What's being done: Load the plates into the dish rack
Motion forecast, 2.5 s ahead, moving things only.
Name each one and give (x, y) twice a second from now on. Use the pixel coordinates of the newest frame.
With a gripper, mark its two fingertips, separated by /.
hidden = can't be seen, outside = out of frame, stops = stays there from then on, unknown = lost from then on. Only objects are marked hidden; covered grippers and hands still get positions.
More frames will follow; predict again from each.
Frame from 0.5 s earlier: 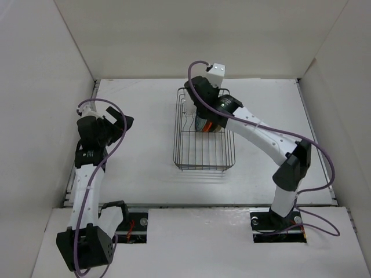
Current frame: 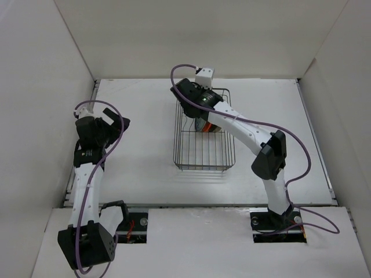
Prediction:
robot's left gripper: (114, 133)/(128, 120) (114, 134)/(128, 120) (114, 134)/(127, 120) (114, 134)/(127, 121) (112, 130)/(126, 116) (109, 115)/(126, 102)
robot's right gripper: (207, 98)/(208, 98) (208, 100)/(209, 100) (205, 104)/(205, 104) (198, 103)/(209, 103) (215, 85)/(239, 87) (272, 111)/(299, 113)

